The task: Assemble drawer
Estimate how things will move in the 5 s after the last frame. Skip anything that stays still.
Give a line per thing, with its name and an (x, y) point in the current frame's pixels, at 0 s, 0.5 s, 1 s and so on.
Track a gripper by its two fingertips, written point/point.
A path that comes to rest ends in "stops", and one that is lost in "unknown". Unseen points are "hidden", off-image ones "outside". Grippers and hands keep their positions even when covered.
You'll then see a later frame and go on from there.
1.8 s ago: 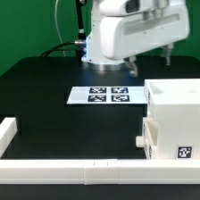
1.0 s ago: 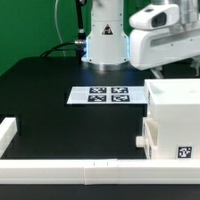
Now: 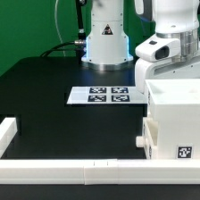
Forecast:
small white drawer with knob: hidden hidden hidden (147, 83) (128, 89) (110, 93) (101, 95) (91, 102) (80, 109) (70, 115) (63, 124)
gripper: (168, 105)/(191, 97) (177, 102)/(182, 100) (171, 99)/(172, 98) (120, 85)/(121, 85) (122, 85)/(123, 85) (83, 94)/(85, 94) (86, 92)/(88, 92) (75, 95)/(76, 96) (76, 96)/(77, 96) (70, 103)/(69, 104) (70, 112)/(70, 112)

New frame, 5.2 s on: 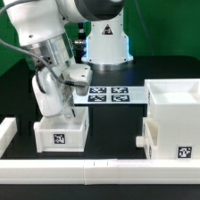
gripper: (70, 117)/(70, 117) (73, 116)/(71, 121) (66, 95)/(67, 105) (62, 94)/(72, 100) (46, 99)/(76, 95) (48, 98)/(82, 90) (43, 103)/(71, 92) (49, 105)/(61, 94) (49, 106)/(52, 94) (56, 115)/(60, 102) (53, 120)/(57, 108)

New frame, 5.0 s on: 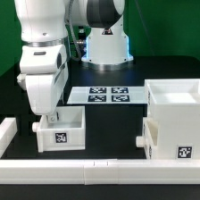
small white drawer with knob: (61, 129) (59, 125) (60, 116) (61, 112) (82, 112) (102, 115) (112, 118) (121, 121) (126, 121) (128, 121) (129, 122)
gripper: (53, 120)/(57, 108) (54, 114)/(54, 113) (55, 108)/(55, 107) (55, 102)/(55, 101) (76, 101)/(76, 100) (86, 103)/(86, 102) (105, 108)/(105, 107) (111, 110)/(111, 109) (111, 111)/(111, 110) (111, 111)/(111, 110) (113, 111)/(113, 110)

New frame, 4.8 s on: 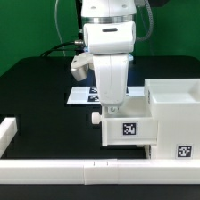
small white drawer with knob: (129, 121) (129, 124) (129, 123) (128, 122) (126, 122) (129, 121) (128, 122) (128, 118) (126, 119) (124, 119) (123, 118)
gripper: (112, 111)/(112, 110) (116, 112)/(116, 111) (114, 113)/(114, 112) (113, 112)/(113, 111) (111, 113)/(111, 113) (114, 113)/(114, 112) (117, 113)/(117, 112) (115, 113)/(115, 112) (113, 113)/(113, 112) (110, 113)/(110, 112) (119, 115)/(119, 114)

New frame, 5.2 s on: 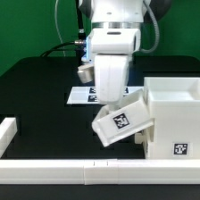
small white drawer with knob: (123, 118) (93, 125) (86, 136) (86, 140) (85, 139) (85, 139) (73, 137) (65, 136) (59, 136) (53, 136) (50, 136)
gripper: (114, 116)/(114, 116) (80, 122)/(81, 121) (79, 126)/(80, 125) (77, 130)/(82, 122) (71, 127)/(76, 113) (70, 128)/(75, 113) (52, 126)/(57, 112) (44, 125)/(50, 111) (53, 131)/(57, 114) (54, 125)/(56, 119) (54, 122)/(55, 122)

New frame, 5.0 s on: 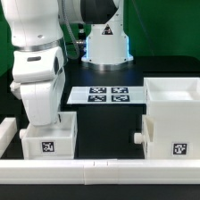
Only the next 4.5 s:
small white drawer with knob: (50, 136) (61, 132) (78, 118) (86, 114) (103, 114) (110, 114) (118, 116) (126, 118) (132, 120) (135, 119)
gripper: (54, 122)/(55, 122) (67, 117)/(67, 116) (79, 106)/(80, 105) (90, 100)/(90, 99) (101, 101)/(101, 100) (108, 101)/(108, 100) (113, 105)/(113, 104) (127, 104)/(126, 103) (130, 106)/(130, 105) (135, 106)/(135, 105)

